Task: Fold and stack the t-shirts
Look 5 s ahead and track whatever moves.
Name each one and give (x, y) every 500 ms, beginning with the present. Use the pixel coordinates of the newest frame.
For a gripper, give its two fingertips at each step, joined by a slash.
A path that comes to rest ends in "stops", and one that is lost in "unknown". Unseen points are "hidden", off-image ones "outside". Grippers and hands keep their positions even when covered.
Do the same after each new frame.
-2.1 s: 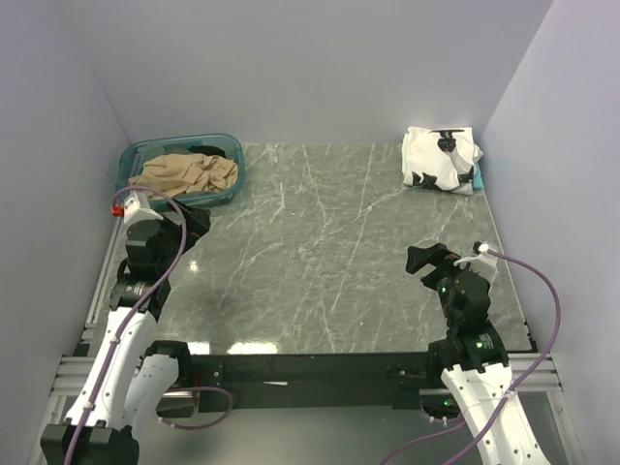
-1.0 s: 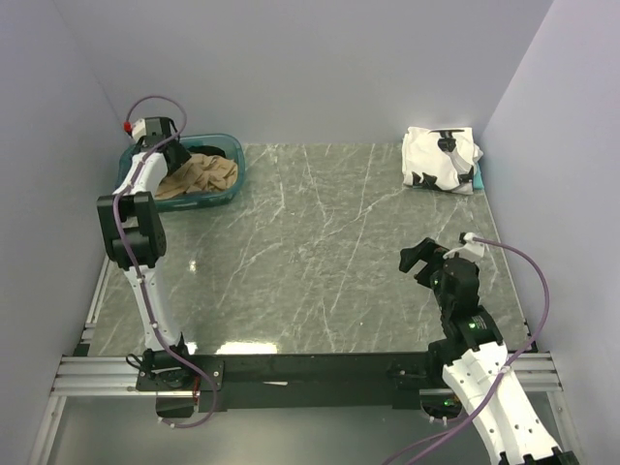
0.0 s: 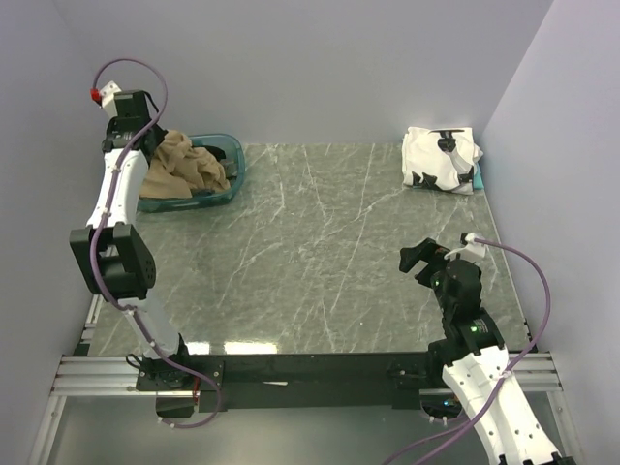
tan t-shirt: (178, 169) (174, 161) (171, 145) (183, 136) (226, 169) (280, 245) (283, 253) (284, 254) (284, 253) (287, 251) (300, 250)
robot's left gripper: (153, 137)/(154, 137) (149, 122)/(151, 121) (134, 81)/(135, 80) (149, 49)/(150, 48) (195, 43)/(196, 42) (254, 165)/(269, 159) (224, 233)/(249, 217) (235, 301)/(259, 284) (246, 307)/(259, 300) (251, 296)/(251, 296) (234, 282)/(234, 282)
robot's right gripper: (403, 250)/(430, 261) (403, 249)/(429, 261) (403, 249)/(430, 260) (403, 249)/(429, 260) (403, 249)/(429, 259) (400, 249)/(426, 260) (380, 257)/(405, 263) (327, 271)/(354, 270) (311, 264)/(336, 263) (317, 264)/(317, 264) (368, 239)/(368, 239)

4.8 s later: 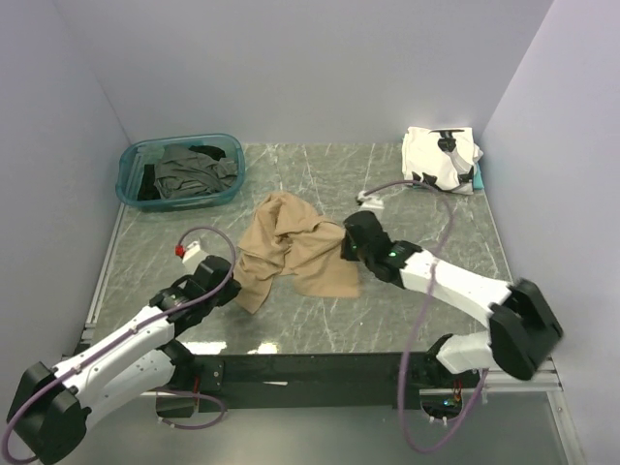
tan t-shirt: (294, 249) (312, 252) (320, 253) (324, 252) (325, 225) (315, 227) (299, 266) (295, 273) stops
robot's left gripper: (238, 283)/(238, 283) (236, 295)/(262, 284) (244, 290)/(262, 284) (249, 282)/(249, 282) (222, 192)/(222, 191) (125, 183)/(125, 183) (203, 193)/(204, 192) (207, 219)/(236, 199) (230, 319)/(261, 305) (222, 353)/(254, 337) (229, 340)/(246, 332)
robot's right gripper: (345, 244)/(345, 244) (377, 249)/(377, 249) (377, 254)/(377, 254) (386, 252)/(386, 252) (433, 189)/(433, 189) (515, 196)/(515, 196) (422, 223)/(422, 223) (408, 226)/(436, 238) (408, 240)/(434, 253) (404, 244)/(430, 256) (402, 245)/(429, 257)

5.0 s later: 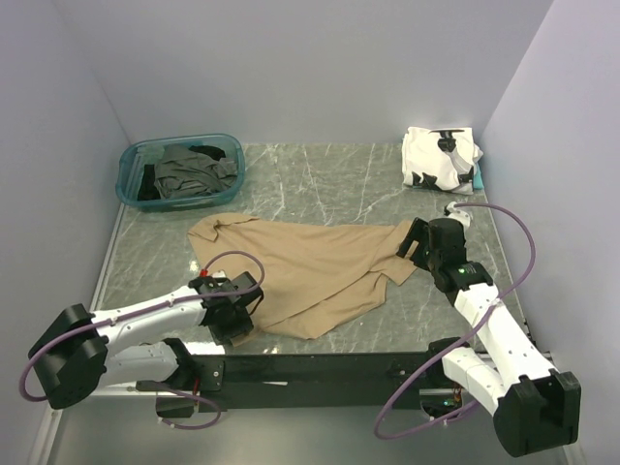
tan t-shirt: (295, 272) (295, 273) (295, 273) (295, 273) (295, 273) (296, 273) (315, 270) (348, 255) (341, 260) (335, 254) (319, 263)
robot's left gripper: (229, 340)/(246, 332) (239, 336)/(239, 336) (239, 333)/(239, 333) (236, 330)/(236, 330) (236, 328)/(236, 328) (233, 326)/(233, 326) (229, 280)/(229, 280) (182, 197)/(182, 197) (132, 167)/(132, 167) (126, 132)/(126, 132) (204, 165)/(204, 165)
robot's right gripper: (402, 246)/(429, 257) (403, 245)/(430, 257) (418, 258)/(441, 272) (416, 262)/(434, 271) (410, 252)/(427, 258) (418, 258)/(418, 258) (437, 237)/(437, 237) (503, 175)/(503, 175) (608, 196)/(608, 196) (580, 173)/(580, 173) (446, 172)/(446, 172)

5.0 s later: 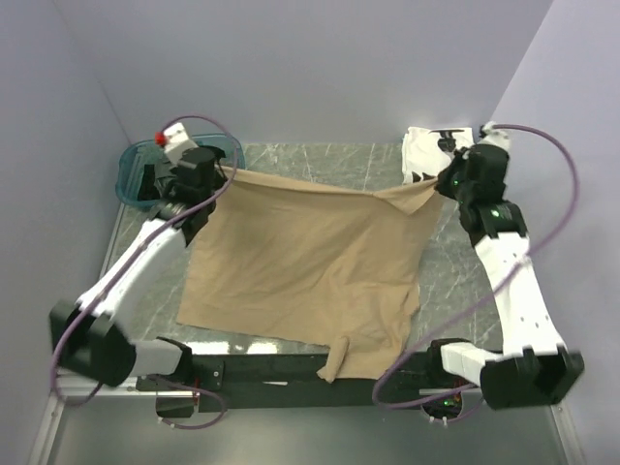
tan t-shirt: (318, 264) (322, 256) (322, 263) (321, 272) (321, 276) (321, 276) (321, 276) (322, 273) stops
robot's left gripper: (209, 167)/(209, 167) (228, 169)/(228, 169) (228, 180)/(228, 180) (228, 192)/(228, 192) (224, 209)/(224, 209) (197, 231)/(226, 216) (220, 233)/(248, 219) (223, 248)/(250, 234) (217, 265)/(243, 246) (204, 257)/(229, 235) (199, 290)/(222, 265)
robot's right gripper: (442, 174)/(442, 174) (417, 174)/(417, 174) (420, 195)/(420, 195) (422, 224)/(422, 224) (409, 255)/(409, 255) (406, 264)/(426, 273) (393, 244)/(417, 254) (384, 236)/(407, 244) (381, 213)/(402, 218) (387, 211)/(412, 214) (370, 270)/(384, 270)

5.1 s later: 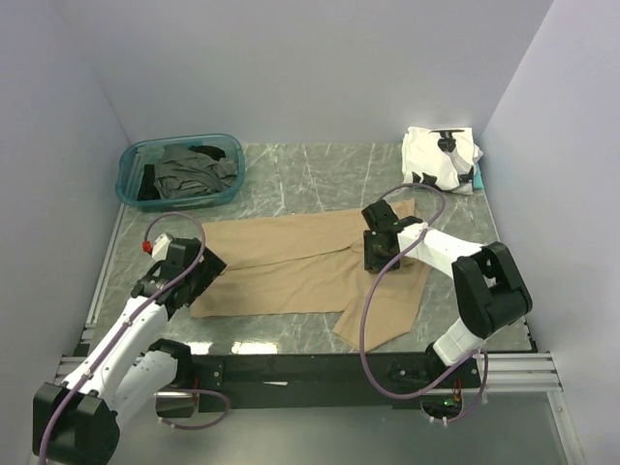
robot's left gripper: (199, 289)/(222, 264) (199, 291)/(222, 267) (199, 291)/(222, 266) (200, 290)/(223, 265) (198, 298)/(218, 271) (194, 321)/(209, 292) (200, 308)/(200, 308) (200, 302)/(200, 302) (197, 310)/(202, 299) (195, 311)/(202, 295) (191, 321)/(198, 304)
robot's right gripper: (370, 270)/(383, 270) (372, 268)/(372, 268) (365, 270)/(365, 270) (347, 269)/(362, 271) (374, 269)/(397, 275) (381, 274)/(405, 281) (382, 276)/(404, 282) (358, 337)/(378, 330) (356, 359)/(375, 349) (355, 356)/(374, 347) (350, 349)/(369, 342)

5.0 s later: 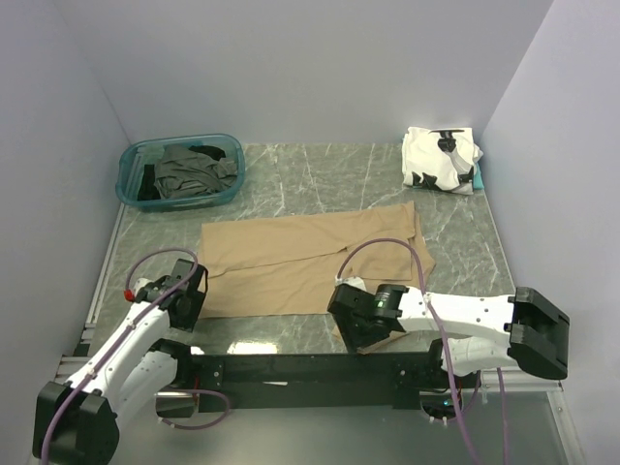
tan t-shirt: (322, 270) (322, 270) (322, 270) (322, 270) (320, 267) (314, 260) (313, 251) stops
robot's left gripper: (191, 321)/(198, 304) (193, 311)/(193, 311) (194, 305)/(194, 305) (194, 305)/(194, 305) (194, 298)/(194, 298) (193, 286)/(193, 286) (189, 278)/(189, 278) (189, 268)/(189, 268) (181, 263)/(198, 235) (218, 255)/(239, 232) (221, 269)/(243, 248)
robot's right gripper: (350, 349)/(369, 341) (356, 345)/(374, 338) (358, 351)/(374, 343) (368, 349)/(371, 347) (377, 324)/(377, 324) (377, 279)/(377, 279) (378, 250)/(378, 250) (374, 234)/(374, 234) (355, 214)/(380, 213) (347, 248)/(373, 249) (361, 241)/(379, 240)

